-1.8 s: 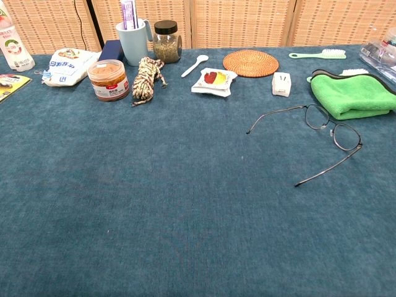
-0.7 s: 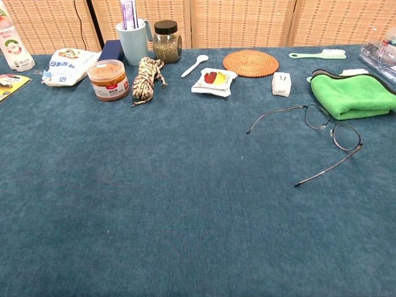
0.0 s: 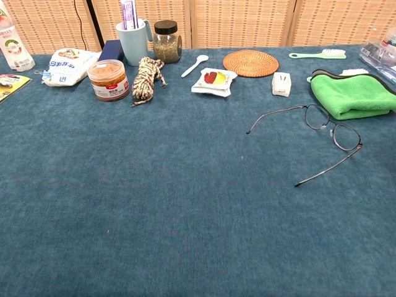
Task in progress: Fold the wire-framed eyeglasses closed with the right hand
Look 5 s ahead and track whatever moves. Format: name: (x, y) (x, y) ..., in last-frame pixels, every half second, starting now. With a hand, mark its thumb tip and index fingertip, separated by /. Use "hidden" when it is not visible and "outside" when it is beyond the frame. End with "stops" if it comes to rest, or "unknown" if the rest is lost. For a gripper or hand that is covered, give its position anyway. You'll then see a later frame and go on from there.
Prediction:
wire-framed eyeglasses: (318, 136) (318, 136) (318, 136) (318, 136) (317, 137) (314, 140) (307, 136) (308, 134) (311, 138) (313, 140) (313, 140)
right robot hand: outside (395, 137)/(368, 92) (377, 152)/(351, 104) (361, 164)/(337, 116) (354, 164)/(330, 122) (344, 165)/(326, 134) (336, 162)/(324, 138) (333, 157)/(328, 135) (336, 155)/(328, 131) (326, 144)/(313, 115) (292, 131)/(276, 95)

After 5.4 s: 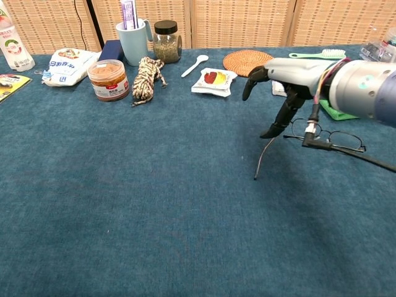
wire-framed eyeglasses: (313, 140) (313, 140) (320, 142) (324, 138) (326, 133) stops
right robot hand: (260, 137)/(244, 100) (249, 148)/(235, 113) (277, 151)/(263, 115) (308, 151)/(294, 115) (336, 148)/(323, 113) (334, 129)/(326, 95) (324, 116)/(319, 86) (314, 106)/(311, 80) (307, 97)/(303, 90) (305, 103)/(299, 101) (306, 111)/(299, 109)

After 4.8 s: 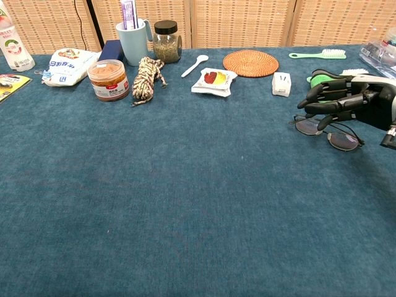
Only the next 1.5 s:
right robot hand: (304, 108)/(298, 107) (308, 114)/(301, 113) (314, 101)/(302, 91) (370, 93)/(358, 77)

